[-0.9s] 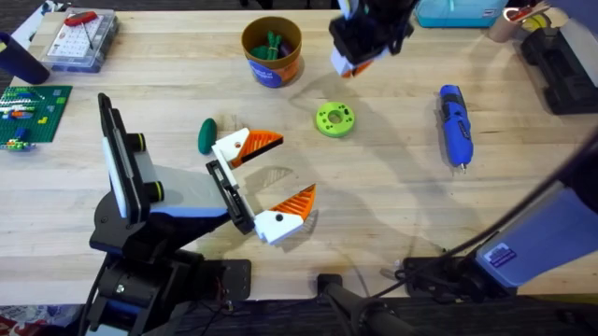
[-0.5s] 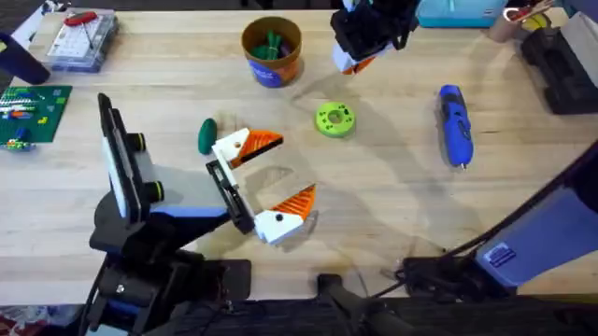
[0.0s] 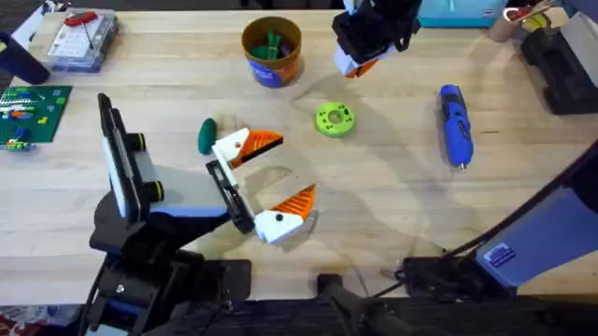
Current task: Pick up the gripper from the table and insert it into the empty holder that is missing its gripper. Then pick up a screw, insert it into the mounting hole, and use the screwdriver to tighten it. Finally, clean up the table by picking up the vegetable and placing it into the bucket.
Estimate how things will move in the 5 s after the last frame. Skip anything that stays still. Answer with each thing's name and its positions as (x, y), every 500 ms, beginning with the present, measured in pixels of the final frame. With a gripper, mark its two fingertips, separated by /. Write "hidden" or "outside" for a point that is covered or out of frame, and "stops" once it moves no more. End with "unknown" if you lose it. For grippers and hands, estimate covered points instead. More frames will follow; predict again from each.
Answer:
robot's right gripper: (355, 74)/(355, 74) (340, 84)/(374, 68) (338, 90)/(381, 70) (337, 100)/(370, 85) (337, 109)/(361, 99) (337, 114)/(359, 105) (339, 114)/(359, 108) (344, 112)/(353, 109) (344, 112)/(351, 110) (348, 112)/(348, 112) (351, 110)/(351, 110)

